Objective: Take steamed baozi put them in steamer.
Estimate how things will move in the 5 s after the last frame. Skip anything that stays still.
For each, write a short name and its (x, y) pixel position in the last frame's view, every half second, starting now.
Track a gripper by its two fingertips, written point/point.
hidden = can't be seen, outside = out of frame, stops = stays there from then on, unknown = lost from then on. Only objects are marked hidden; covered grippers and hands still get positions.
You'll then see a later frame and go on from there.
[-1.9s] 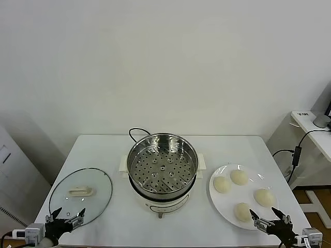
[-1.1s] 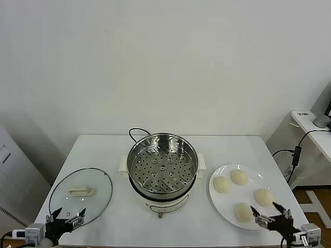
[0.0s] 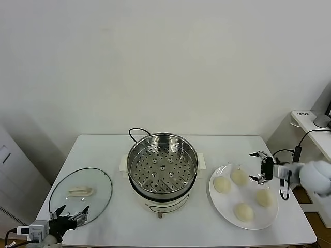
white round baozi: (239, 177) (239, 177) (239, 177) (239, 176) (240, 175) (226, 160) (203, 136) (177, 135) (166, 143) (163, 151) (163, 152)
robot's right gripper: (250, 156)/(250, 176) (251, 162)/(255, 181) (244, 166)/(250, 184) (239, 170)/(243, 186) (241, 171)/(244, 183) (232, 146)/(237, 158) (193, 127)/(203, 137) (166, 135)/(179, 140) (160, 146)/(173, 148) (158, 154)/(170, 155) (156, 150)/(175, 152)

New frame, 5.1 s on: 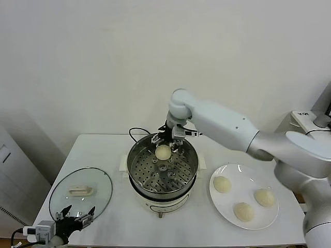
white round baozi: (222, 184) (222, 184) (222, 184) (222, 184) (222, 184) (222, 184) (223, 184) (228, 165) (202, 144) (169, 148) (157, 157)
robot's right gripper: (158, 148)/(177, 151) (191, 138)/(211, 146) (223, 148)/(237, 165) (226, 162)/(236, 179) (223, 171)/(230, 189) (220, 178)/(225, 192) (224, 181)/(227, 188) (224, 157)/(227, 165) (196, 139)/(198, 148) (168, 146)/(167, 154) (157, 154)/(156, 162)

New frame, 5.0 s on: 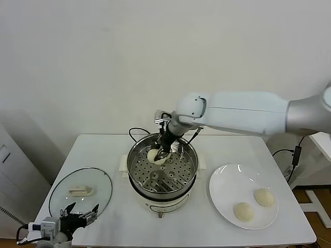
white round baozi: (157, 157) (148, 163) (147, 164) stops
white round baozi: (244, 212) (244, 212) (244, 212) (244, 212) (244, 212) (244, 212) (244, 212) (244, 212) (238, 201) (224, 175) (211, 149)
robot's right gripper: (157, 154)/(156, 162) (150, 161)/(150, 169) (150, 156)/(149, 170) (186, 136)/(188, 155) (233, 156)/(239, 175) (243, 180)/(252, 200) (243, 191)/(253, 211) (241, 200)/(251, 220) (242, 208)/(248, 220) (240, 194)/(245, 203) (210, 145)/(216, 154)

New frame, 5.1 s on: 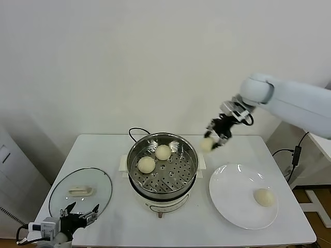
white round baozi: (208, 144) (191, 158) (174, 173) (164, 182) stops
robot's right gripper: (201, 140)/(208, 149) (164, 158)/(174, 163) (159, 182)/(170, 182) (159, 185)/(170, 184) (157, 173)/(178, 173) (195, 144)/(214, 155) (243, 154)/(259, 170) (258, 170)/(272, 188) (260, 182)/(272, 201) (260, 188)/(269, 204) (264, 195)/(267, 201)

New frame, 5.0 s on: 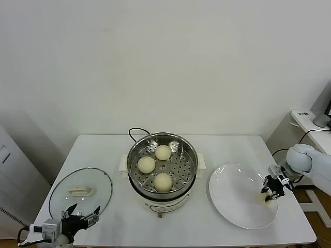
white round baozi: (265, 197) (255, 179) (226, 145) (193, 139) (183, 153) (180, 161) (179, 165) stops
robot's left gripper: (76, 206)/(98, 207) (75, 205)/(97, 207) (76, 204)/(98, 205) (76, 204)/(99, 206) (75, 205)/(98, 206) (75, 206)/(97, 207) (75, 206)/(97, 207) (73, 203)/(96, 203) (70, 197)/(93, 198) (67, 195)/(90, 200) (57, 189)/(79, 198)
robot's right gripper: (264, 195)/(267, 201) (253, 176)/(255, 181) (223, 143)/(225, 148) (194, 138)/(195, 143) (183, 152)/(183, 157) (181, 161)/(182, 168) (181, 148)/(181, 165) (190, 122)/(186, 139) (208, 107)/(196, 120) (233, 127)/(217, 133) (253, 159)/(235, 162)

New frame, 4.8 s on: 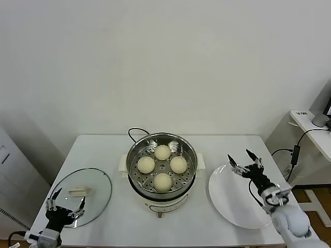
glass lid with cream handle: (81, 197) (81, 197) (81, 197) (79, 194) (75, 189) (71, 184) (78, 167) (94, 158) (117, 158) (136, 157) (147, 154)
robot's left gripper: (61, 191)/(84, 198) (57, 186)/(74, 198) (70, 184)/(77, 197) (75, 178)/(79, 190) (78, 177)/(80, 184) (73, 171)/(73, 172) (71, 150)/(71, 150) (91, 139)/(92, 140) (114, 141)/(114, 142) (133, 138)/(134, 139) (147, 137)/(147, 138)
robot's right gripper: (249, 151)/(231, 155) (255, 164)/(237, 167) (257, 170)/(238, 172) (257, 172)/(239, 174) (257, 172)/(238, 175) (257, 172)/(239, 175) (258, 172)/(240, 174) (257, 170)/(239, 173) (256, 170)/(237, 173) stops

